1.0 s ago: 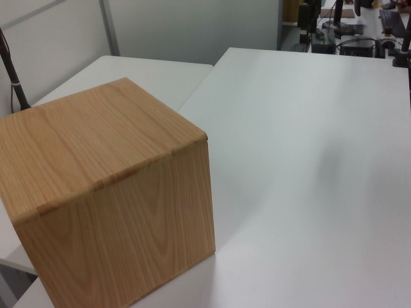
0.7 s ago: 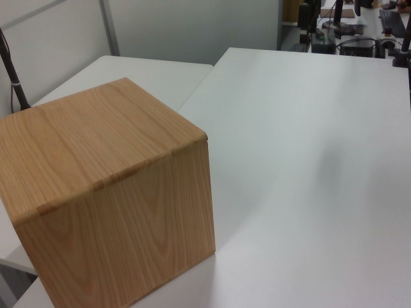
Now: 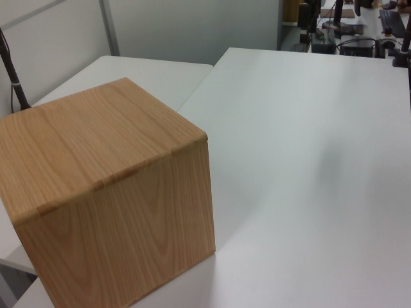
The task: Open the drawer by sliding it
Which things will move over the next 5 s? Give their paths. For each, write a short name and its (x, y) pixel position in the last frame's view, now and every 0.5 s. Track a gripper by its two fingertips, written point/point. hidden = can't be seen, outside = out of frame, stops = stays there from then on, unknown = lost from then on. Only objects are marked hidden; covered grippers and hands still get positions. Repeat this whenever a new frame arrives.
wooden drawer: hidden hidden hidden hidden hidden hidden hidden hidden hidden (152, 151) (190, 129)
gripper: (311, 33)/(303, 43) (310, 34)/(303, 43) (302, 39)/(290, 39) (264, 59)/(243, 50) (232, 89)/(207, 80) (210, 109)/(184, 99) (194, 124)/(167, 114) (179, 129)/(164, 122) (179, 129)/(164, 122) (187, 123)/(173, 117) (221, 103)/(209, 99)

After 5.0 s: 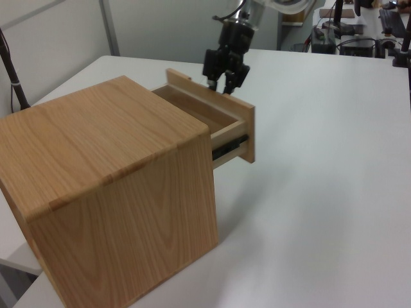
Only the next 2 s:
wooden drawer: (189, 129) (219, 116) (224, 114) (229, 111) (229, 111)
gripper: (220, 103)/(207, 99) (252, 92)/(241, 89) (264, 90)/(248, 87) (278, 64)/(262, 64) (301, 36)/(292, 41)

